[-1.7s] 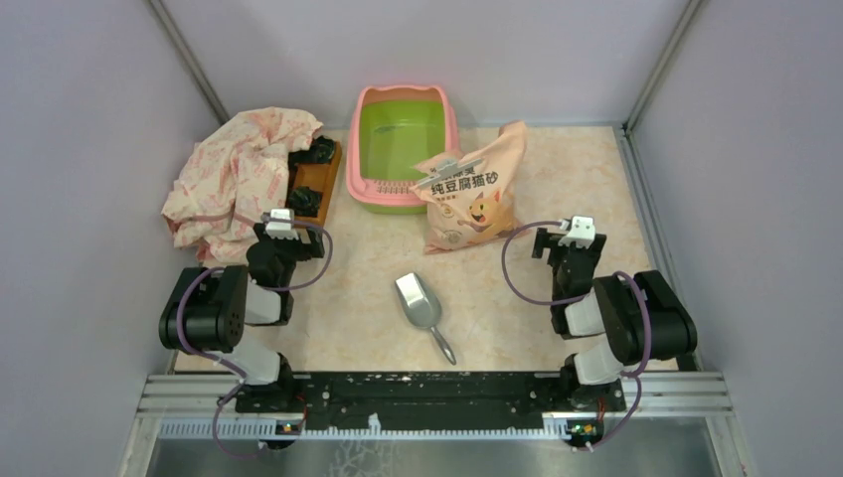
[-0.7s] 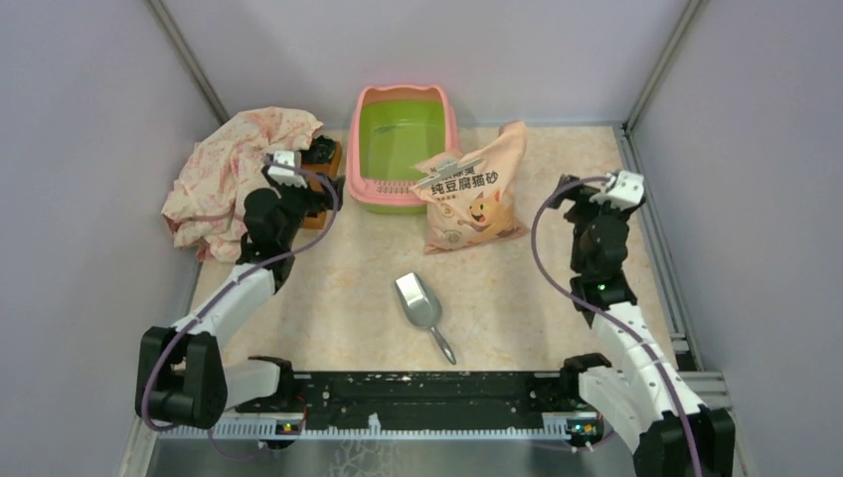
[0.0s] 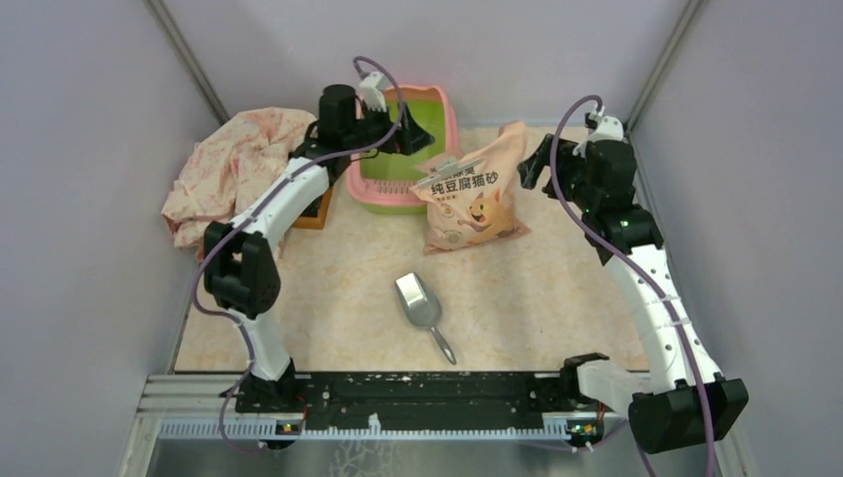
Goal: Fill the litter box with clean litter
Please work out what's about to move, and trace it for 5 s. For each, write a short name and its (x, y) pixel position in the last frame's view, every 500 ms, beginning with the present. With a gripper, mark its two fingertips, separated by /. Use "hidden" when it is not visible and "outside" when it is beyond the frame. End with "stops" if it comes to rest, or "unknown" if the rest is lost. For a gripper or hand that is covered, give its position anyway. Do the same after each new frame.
robot's left gripper: (409, 134)/(433, 138) (423, 156)/(445, 167) (420, 159)/(440, 177) (445, 150)/(461, 175) (442, 150)/(461, 176) (448, 165)/(454, 172) (437, 160)/(449, 175) (444, 157)/(451, 166) (446, 158)/(451, 166) (444, 159)/(452, 170) (448, 164)/(448, 165)
robot's right gripper: (520, 166)/(556, 173) (511, 201)/(543, 208) (505, 210)/(537, 217) (503, 213)/(534, 220) (501, 222)/(531, 229) (500, 226)/(529, 232) (497, 228)/(525, 234) (497, 230)/(524, 236) stops

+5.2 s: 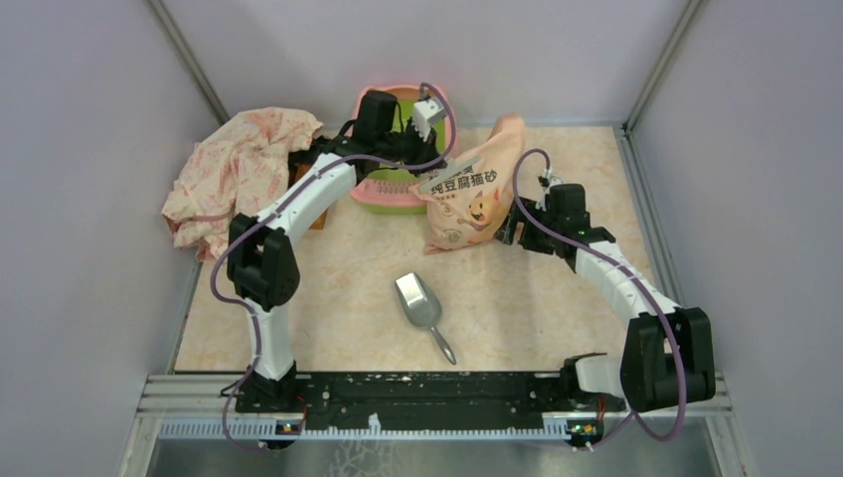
pale grey bag clip: (448, 173) (418, 154) (374, 231) (334, 280) (325, 279) stops
robot's left gripper: (445, 163)/(445, 163) (416, 147)/(416, 147) (369, 223)/(369, 223) (325, 275)/(325, 275) (301, 284)/(322, 262) (303, 264)/(324, 242) (315, 263)/(337, 244) (340, 255)/(365, 243) (340, 219)/(367, 209) (367, 147)/(393, 144) (398, 152)/(418, 157)
robot's right gripper: (495, 236)/(521, 242) (494, 235)/(520, 240) (491, 241)/(517, 246) (469, 267)/(495, 265) (444, 320)/(470, 307) (439, 338)/(455, 328) (431, 329)/(436, 326) (422, 318)/(425, 317) (422, 286)/(444, 278) (439, 151)/(464, 158) (442, 168)/(465, 176)

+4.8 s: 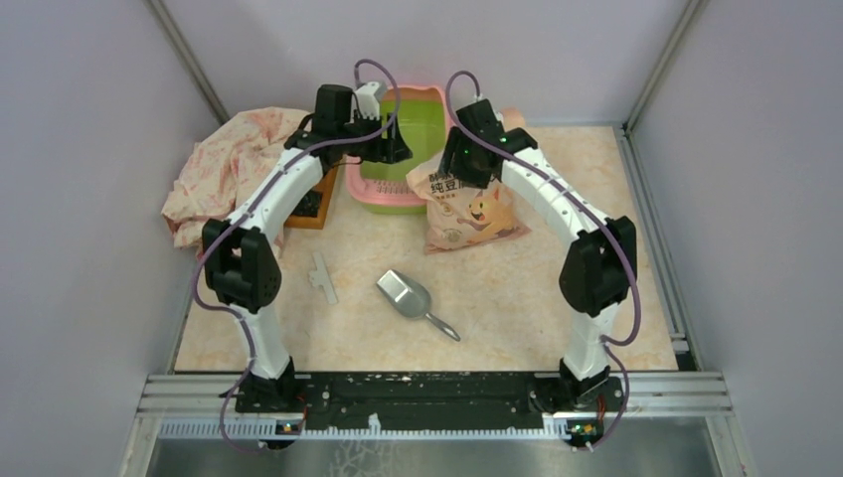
robot's left gripper: (391, 151)/(412, 154) (424, 152)/(441, 162) (435, 158)/(442, 162) (436, 157)/(441, 160) (436, 159)/(444, 164) (442, 164)/(449, 170) (443, 164)/(443, 164) (432, 160)/(432, 160) stops
robot's right gripper: (440, 176)/(463, 183) (449, 156)/(470, 164) (453, 162)/(473, 169) (458, 168)/(473, 173) (458, 169)/(471, 173) (468, 174)/(471, 175) (470, 170)/(475, 171) (462, 165)/(479, 170) (453, 162)/(469, 168) (453, 178)/(469, 182) (469, 183)/(469, 183)

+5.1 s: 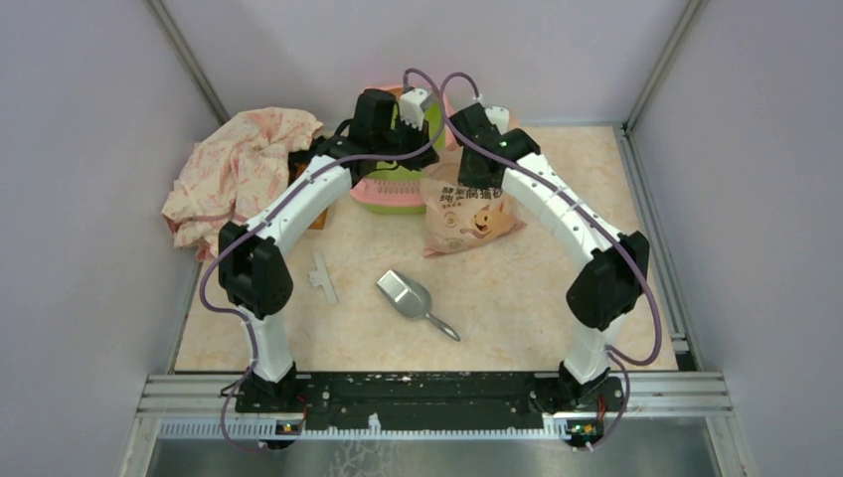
peach cat litter bag: (473, 191) (475, 193) (476, 196) (477, 200) (480, 205) (482, 208) stops
robot's left gripper: (438, 158)/(438, 158) (446, 161)/(446, 161) (454, 166)/(454, 166) (456, 174)/(456, 174) (455, 172)/(455, 172) (460, 171)/(460, 171) (458, 174)/(458, 174) (450, 185)/(450, 185) stops
robot's right gripper: (472, 183)/(473, 183) (484, 191)/(484, 191) (472, 194)/(499, 196) (475, 195)/(502, 197) (499, 215)/(499, 215) (493, 215)/(496, 215) (504, 172)/(541, 184) (507, 167)/(537, 191) (526, 169)/(553, 201) (520, 172)/(546, 201) (507, 170)/(535, 197)

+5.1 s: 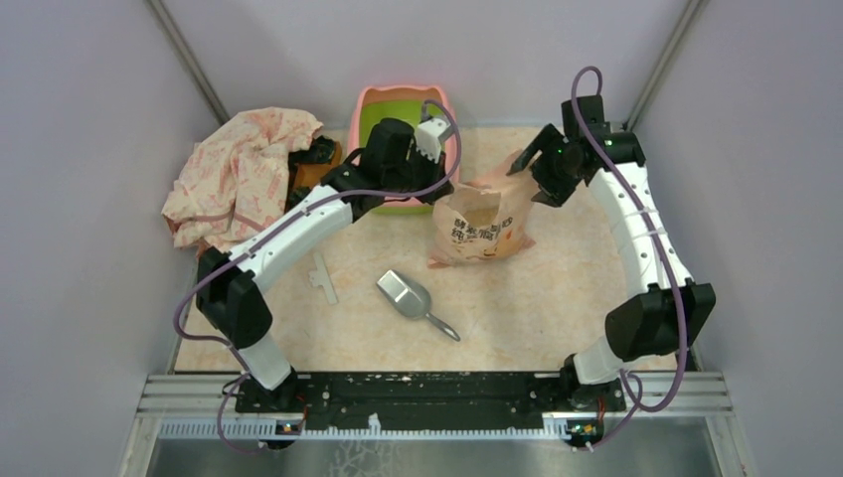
metal scoop: (414, 302) (414, 302) (414, 302) (414, 302) (414, 302) (414, 302) (411, 302) (407, 303) (400, 305) stops
robot's left gripper: (454, 190)/(454, 190) (456, 200)/(456, 200) (439, 183)/(462, 194) (406, 278)/(434, 270) (428, 322)/(455, 300) (428, 327)/(451, 300) (422, 331)/(442, 307) (423, 322)/(428, 316) (399, 329)/(405, 327) (384, 337)/(408, 337) (394, 334)/(394, 334)
robot's right gripper: (509, 175)/(533, 197) (518, 196)/(521, 199) (519, 204)/(519, 204) stops

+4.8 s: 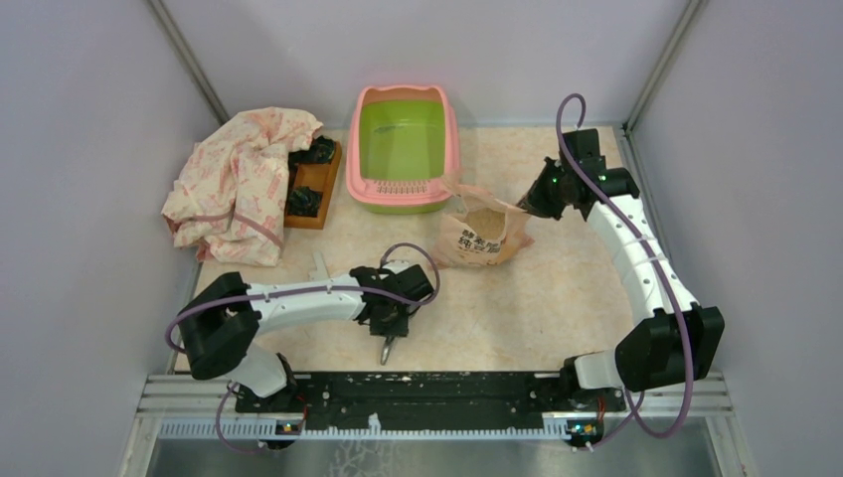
metal scoop: (399, 310) (402, 309) (412, 308) (422, 306) (402, 328) (438, 323) (447, 323) stops
robot's left gripper: (388, 334)/(400, 334) (396, 324)/(397, 324) (439, 291)/(441, 292) (427, 307)/(430, 309) (384, 348)/(386, 350) (419, 344)/(422, 347) (420, 333)/(433, 347) (416, 330)/(428, 343) (414, 334)/(426, 348) (418, 335)/(427, 346) (416, 331)/(426, 341)
robot's right gripper: (518, 207)/(519, 207) (520, 207)/(520, 207) (529, 211)/(529, 211) (537, 222)/(537, 222) (539, 215)/(539, 215) (538, 209)/(539, 209) stops

